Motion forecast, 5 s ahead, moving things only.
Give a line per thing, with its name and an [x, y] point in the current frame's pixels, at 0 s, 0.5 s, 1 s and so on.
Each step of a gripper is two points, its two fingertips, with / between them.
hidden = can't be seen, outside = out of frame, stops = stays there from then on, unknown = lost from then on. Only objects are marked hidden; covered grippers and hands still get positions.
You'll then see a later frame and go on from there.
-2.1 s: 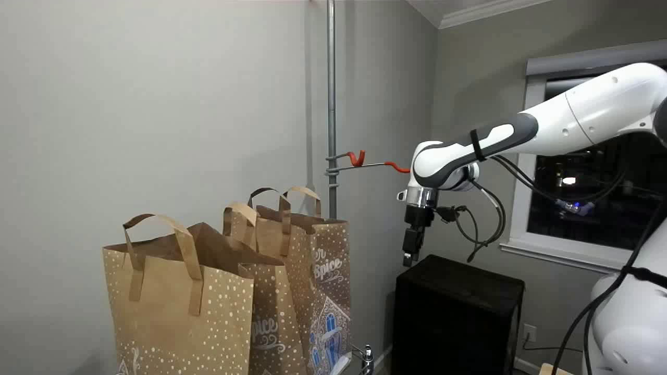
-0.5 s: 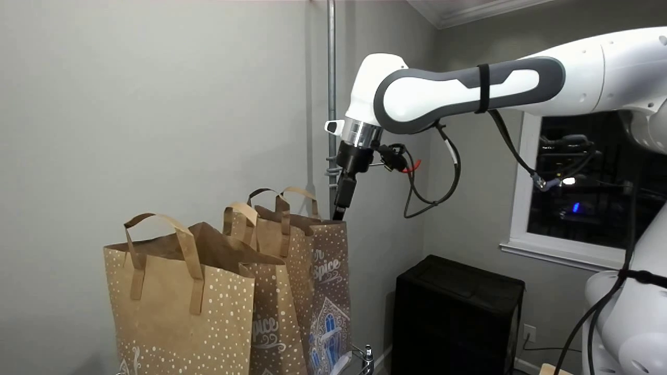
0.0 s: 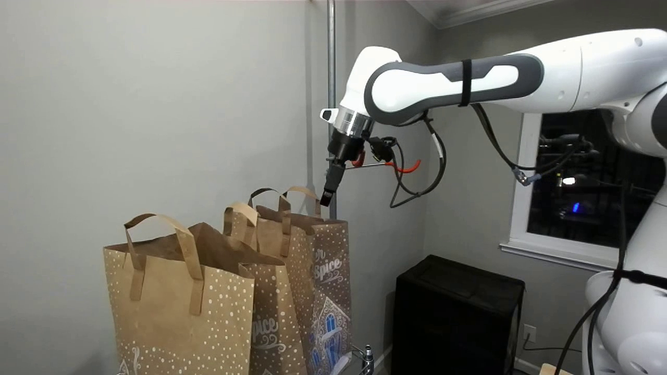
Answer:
brown paper bag with house print: [298, 299] [298, 299] [298, 299] [298, 299] [299, 299] [306, 296] [323, 289] [341, 282] [361, 278] [387, 282] [412, 285]
gripper: [328, 192]/[324, 204] [301, 195]/[292, 200] [292, 192]/[282, 192] [289, 193]/[276, 187] [285, 205]/[269, 205] [290, 204]/[281, 206] [297, 207]/[296, 208] [336, 191]/[335, 191] [365, 177]/[365, 178] [395, 189]/[395, 190] [423, 204]/[422, 204]

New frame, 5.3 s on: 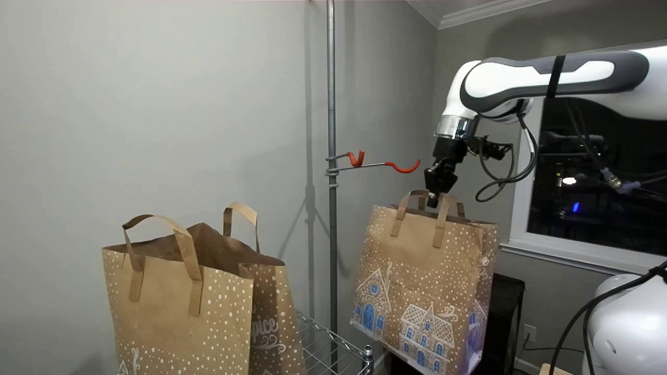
brown paper bag with house print: [425, 286] [436, 271] [448, 255] [450, 241] [446, 228] [442, 220] [437, 217] [432, 215] [422, 215] [414, 222] [407, 227]
gripper: [432, 207]/[431, 207] [447, 198]/[446, 198] [457, 183]/[456, 182] [459, 176]/[458, 175] [454, 166]/[453, 165] [447, 161]/[446, 160] [433, 164]/[432, 164] [422, 156]/[420, 156] [411, 157]/[410, 157] [404, 165]/[403, 165] [403, 171]/[400, 171]

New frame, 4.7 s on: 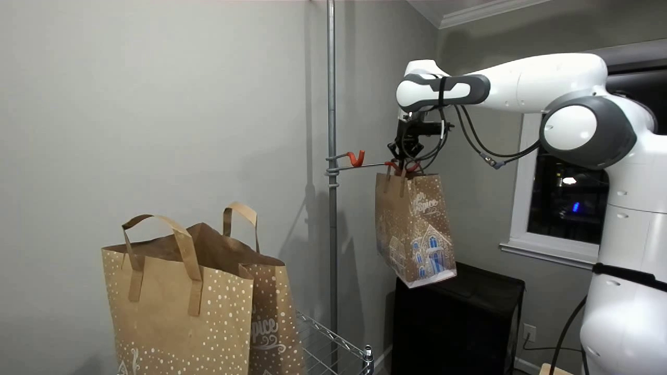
brown paper bag with house print: [414, 226] [403, 227] [403, 236] [399, 238] [413, 243] [399, 245] stops
gripper: [402, 169]/[401, 169] [405, 170]/[399, 170] [411, 164]/[394, 166] [420, 165]/[398, 168] [420, 164]/[399, 167] [412, 166]/[391, 168] [407, 156]/[388, 159] [396, 166]/[384, 167] [395, 171]/[382, 175] [394, 182]/[384, 192] [376, 182]/[367, 200]

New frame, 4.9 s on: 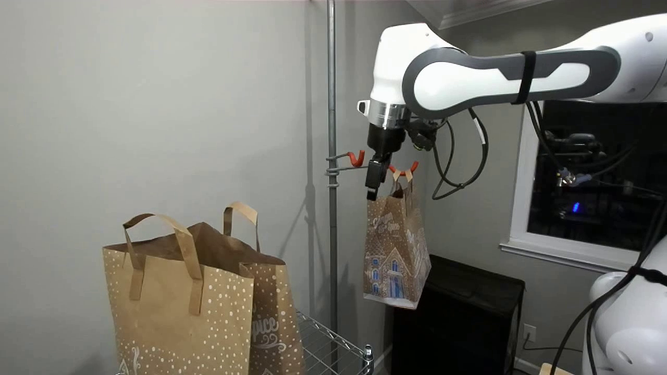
brown paper bag with house print: [202, 327] [202, 327] [202, 327] [202, 327] [202, 327] [202, 327] [202, 327] [202, 327] [205, 328] [222, 329] [241, 325]
gripper: [380, 182]/[371, 198] [339, 178]/[331, 197] [290, 177]/[277, 188] [266, 184]/[251, 193] [257, 187]/[242, 197] [236, 193]/[215, 203] [228, 202]/[201, 210] [243, 219]/[224, 226] [242, 222]/[234, 225] [259, 222]/[257, 223] [273, 217]/[269, 218]

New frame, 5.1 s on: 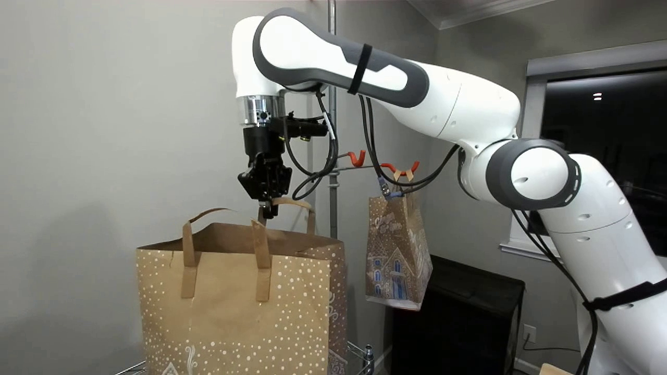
brown paper bag with house print: [244, 324] [262, 314] [269, 310] [279, 305] [290, 301] [299, 299] stops
gripper: [274, 216]/[270, 217] [279, 210]/[278, 211] [289, 209]/[287, 209] [296, 206]/[295, 207] [308, 204]/[306, 205] [314, 203]/[310, 205] [302, 204]/[280, 211] [289, 204]/[253, 210] [271, 215]/[232, 214] [274, 229]/[236, 225] [284, 226]/[252, 223]

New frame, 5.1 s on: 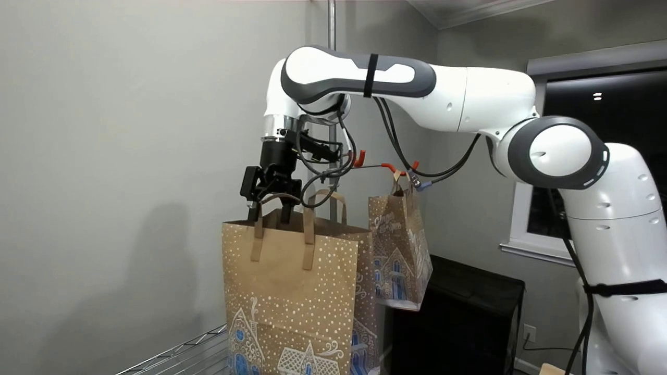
gripper: [284, 223]/[255, 222] [265, 207]/[240, 212] [248, 194]/[228, 203] [267, 201]/[247, 210] [306, 201]/[284, 217] [309, 199]/[288, 222] [315, 197]/[294, 221] [330, 191]/[313, 219] [335, 192]/[318, 221] [338, 193]/[321, 220] [343, 191]/[327, 220]

